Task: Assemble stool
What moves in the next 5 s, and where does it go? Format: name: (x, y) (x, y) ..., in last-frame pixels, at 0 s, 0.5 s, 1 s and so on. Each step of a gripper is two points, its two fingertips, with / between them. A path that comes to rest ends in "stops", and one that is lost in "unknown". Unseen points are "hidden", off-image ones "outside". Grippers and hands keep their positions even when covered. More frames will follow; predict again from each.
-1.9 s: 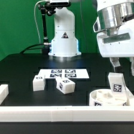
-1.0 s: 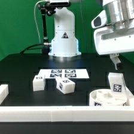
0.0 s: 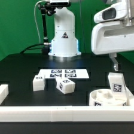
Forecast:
white stool leg: (118, 87) (118, 87) (118, 87) (118, 87) (118, 87) (118, 88) (118, 88) (120, 88) (121, 88) (122, 88) (123, 88)
gripper: (122, 69)/outside (118, 72)/outside (118, 75)/(128, 70) (118, 81)/(123, 75) (115, 83)/(121, 77) (116, 81)/(120, 78) (114, 81)/(122, 79) (113, 80)/(125, 79) (116, 79)/(129, 80) (117, 78)/(130, 80) (120, 78)/(130, 80)

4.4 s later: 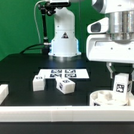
white stool leg: (122, 88) (123, 88) (124, 88) (125, 88) (123, 88) (123, 88) (122, 88) stops
round white stool seat: (109, 101) (109, 101) (108, 100) (107, 99) (107, 98) (106, 98) stops
gripper: (117, 79)/(130, 80) (120, 78)/(130, 80) (122, 78)/(128, 80) (127, 78)/(128, 81) (129, 77)/(127, 82) (125, 67)/(130, 73) (124, 65)/(130, 70) (113, 67)/(122, 72) (100, 68)/(110, 71) (90, 70)/(111, 73) (85, 72)/(109, 72)

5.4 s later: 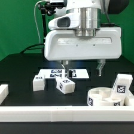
gripper: (73, 77)/(97, 75) (67, 79)/(88, 77) (58, 80)/(77, 79) (57, 82)/(76, 80) (60, 80)/(79, 78) (56, 79)/(75, 76) (51, 80)/(70, 79) (52, 78)/(72, 77) (54, 77)/(73, 76) (60, 78)/(80, 76) (60, 81)/(79, 79)

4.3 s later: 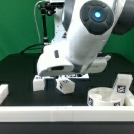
white stool leg: (65, 85) (65, 85) (65, 85) (65, 85) (65, 85) (65, 85) (65, 85) (63, 81) (62, 73) (63, 66) (65, 67)
gripper: (57, 77)/(76, 76) (60, 80)/(79, 78) (58, 84)/(78, 82) (57, 84)/(76, 82) (56, 85)/(75, 84) (55, 88)/(74, 86) (57, 88)/(73, 87) (60, 87)/(69, 86) (56, 71)/(66, 70) (55, 71)/(66, 70) (60, 68)/(72, 68)

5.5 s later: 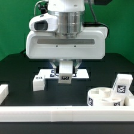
white stool leg: (66, 72) (74, 67) (78, 66) (83, 67) (95, 72) (97, 75) (97, 79) (97, 82) (98, 81) stops
gripper: (59, 72)/(71, 72) (69, 66)/(81, 66) (69, 64)/(81, 64) (78, 64)/(91, 64) (90, 67)/(103, 67) (90, 70)/(103, 70) (90, 76)/(103, 76) (91, 78)/(103, 78) (92, 78)/(104, 78) stops

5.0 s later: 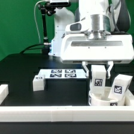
white stool leg: (98, 81) (97, 81) (97, 81) (97, 81) (95, 81) (94, 81) (94, 81) (94, 81) (94, 81) (94, 81) (96, 81)
gripper: (92, 78)/(104, 78) (90, 78)/(103, 78) (90, 78)/(103, 78) (90, 79)/(103, 79) (86, 78)/(109, 78) (86, 70)/(110, 70) (83, 69)/(108, 68) (84, 71)/(108, 69) (83, 72)/(107, 70) (85, 75)/(109, 73) (90, 75)/(103, 74)

